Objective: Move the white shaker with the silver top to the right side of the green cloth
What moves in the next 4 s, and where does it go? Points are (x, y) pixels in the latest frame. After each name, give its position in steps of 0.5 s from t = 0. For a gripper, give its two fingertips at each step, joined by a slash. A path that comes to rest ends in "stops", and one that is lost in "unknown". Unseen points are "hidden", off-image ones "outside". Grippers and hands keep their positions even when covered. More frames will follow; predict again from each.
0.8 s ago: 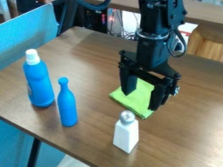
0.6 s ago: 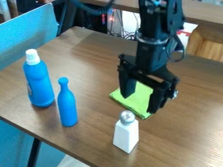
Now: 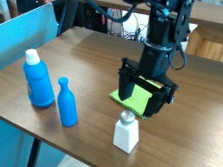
white shaker with silver top: (126, 133) (126, 133) (127, 133) (132, 132) (155, 121) (178, 110) (191, 105) (188, 108) (188, 108)
black robot gripper: (124, 99)/(146, 116) (118, 110)/(140, 126) (119, 115)/(137, 128) (125, 118)/(139, 127) (148, 107)/(161, 116) (171, 97)/(184, 105) (182, 94)/(197, 102) (178, 97)/(198, 107) (179, 92)/(204, 104)

